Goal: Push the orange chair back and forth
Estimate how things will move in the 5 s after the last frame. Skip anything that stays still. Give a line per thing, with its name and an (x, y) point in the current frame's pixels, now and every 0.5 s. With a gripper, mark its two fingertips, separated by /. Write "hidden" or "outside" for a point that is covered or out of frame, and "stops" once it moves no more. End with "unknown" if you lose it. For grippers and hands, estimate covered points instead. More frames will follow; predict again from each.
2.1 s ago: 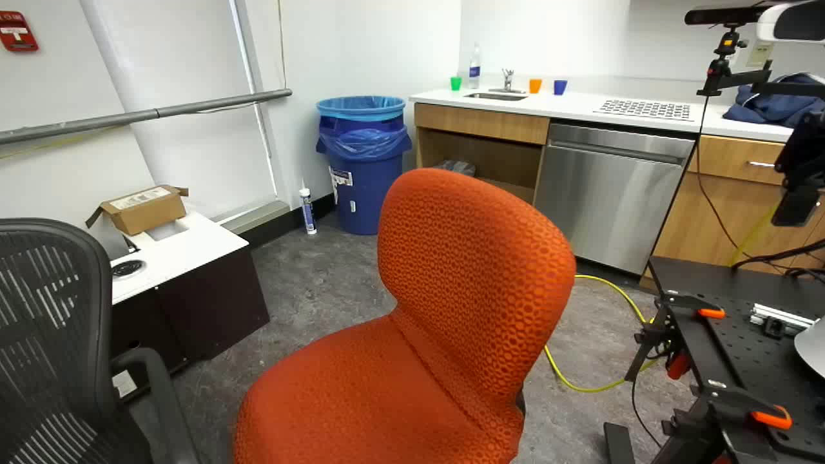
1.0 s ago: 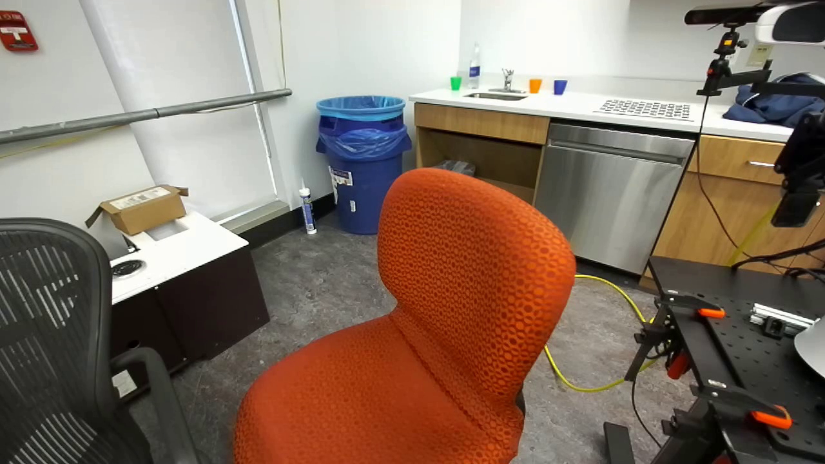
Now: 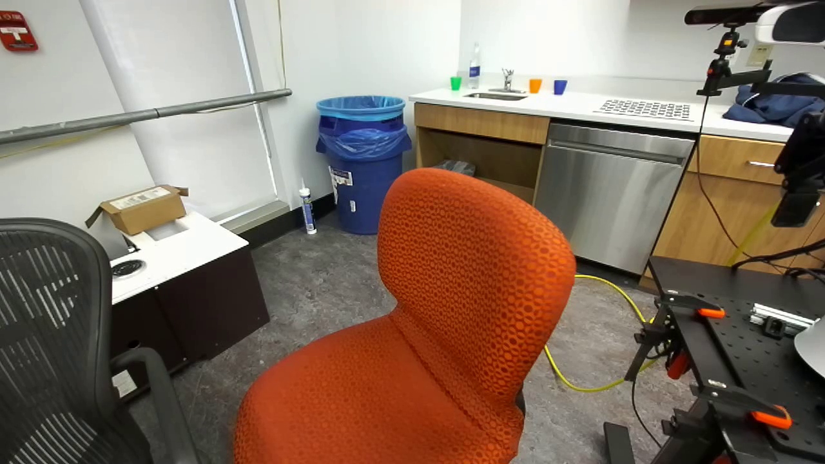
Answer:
gripper: (786, 224)/outside (784, 225)/outside (733, 219)/(775, 285) (634, 209)/(656, 269) (560, 202)/(574, 257) (505, 189)/(517, 242) (487, 189)/(501, 242) (493, 205)/(507, 258) (492, 205)/(506, 258) (469, 222)/(476, 270) (450, 230)/(450, 272)

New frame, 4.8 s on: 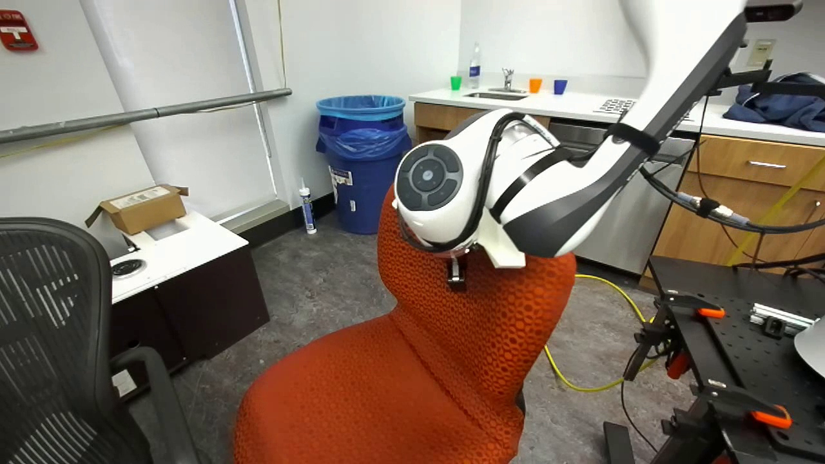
orange chair: (415, 345) (427, 345) (447, 343) (475, 343) (526, 344) (555, 345) stops
gripper: (457, 232)/(459, 276) (458, 227)/(455, 267) (487, 222)/(484, 262) (520, 221)/(516, 261) (575, 236)/(575, 278) (607, 238)/(609, 282) (582, 210)/(577, 254) (578, 171)/(567, 217) (648, 170)/(643, 221) (730, 179)/(733, 235) (778, 214)/(782, 240)

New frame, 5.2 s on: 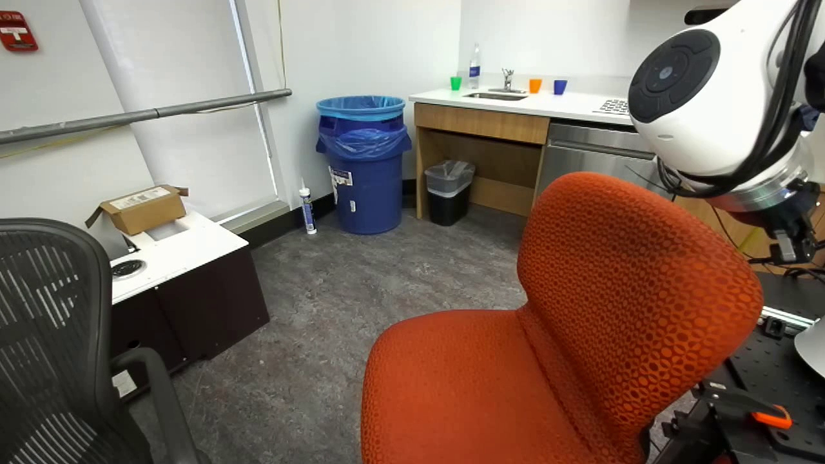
orange chair: (557, 345) (557, 345) (551, 345) (507, 340) (449, 332) (409, 326) (406, 322) (403, 319) (400, 317) (396, 316) (392, 316)
gripper: (798, 230)/(801, 243) (818, 256)/(819, 256) (774, 282)/(774, 282) (722, 271)/(723, 272) (619, 274)/(619, 275) (557, 283)/(557, 283) (538, 261)/(538, 261) (504, 220)/(504, 220) (485, 205)/(485, 205) (527, 238)/(527, 238) (549, 238)/(549, 239)

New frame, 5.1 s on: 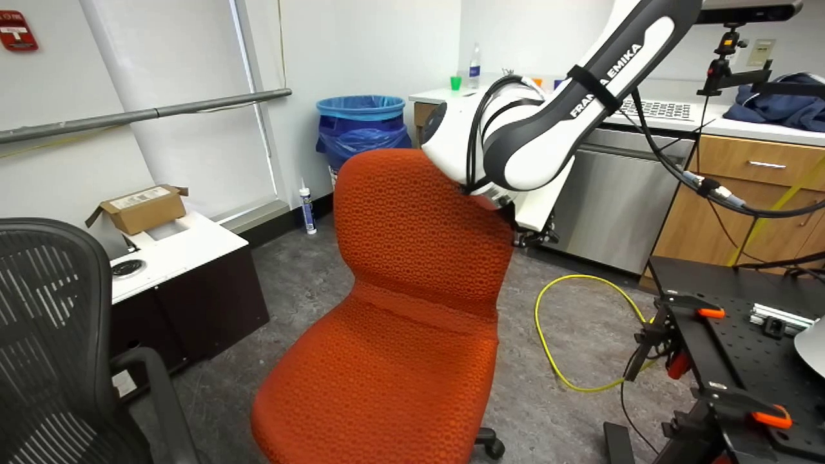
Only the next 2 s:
gripper: (553, 238)/(553, 238) (524, 245)/(523, 245) (493, 226)/(492, 226) (477, 205)/(477, 205) (469, 204)/(469, 205)

